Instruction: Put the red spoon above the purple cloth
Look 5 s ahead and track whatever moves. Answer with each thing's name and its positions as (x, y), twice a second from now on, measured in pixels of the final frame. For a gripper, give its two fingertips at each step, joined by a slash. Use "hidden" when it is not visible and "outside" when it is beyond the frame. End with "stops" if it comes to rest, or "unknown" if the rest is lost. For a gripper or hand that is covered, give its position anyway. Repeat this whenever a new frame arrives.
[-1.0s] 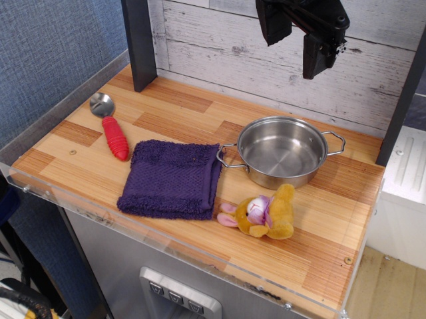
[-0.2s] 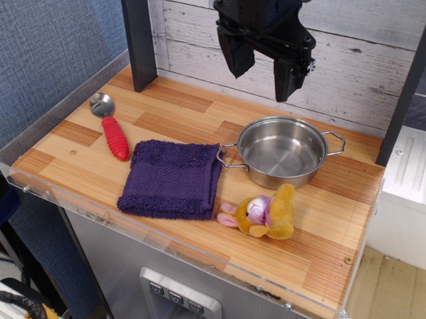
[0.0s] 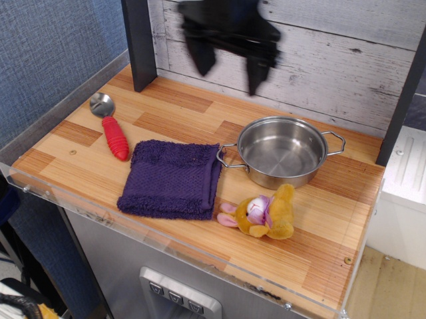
red-handled spoon: (111, 127) (111, 127) (111, 127) (111, 127) (111, 127) (111, 127) (114, 126) (109, 119) (104, 111) (133, 88) (185, 75)
black robot gripper: (203, 75)/(252, 95) (130, 95)/(183, 108) (59, 117)/(112, 120) (45, 140)/(97, 138) (51, 144)/(100, 139) (73, 139)/(120, 129) (104, 144)/(140, 136) (99, 136)/(130, 130) (93, 128)/(120, 124) (121, 104)/(149, 101) (172, 90)/(199, 88)

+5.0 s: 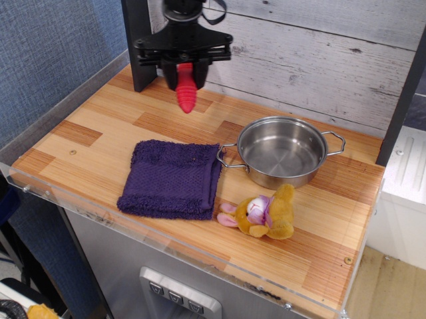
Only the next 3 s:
red-handled spoon: (185, 75) (203, 95) (212, 115) (215, 120) stops
black robot gripper: (172, 90)/(199, 88) (190, 109)/(217, 107) (200, 126)/(226, 125) (201, 135)/(229, 135) (194, 141)/(234, 140) (190, 133)/(234, 132) (185, 98)/(232, 94)

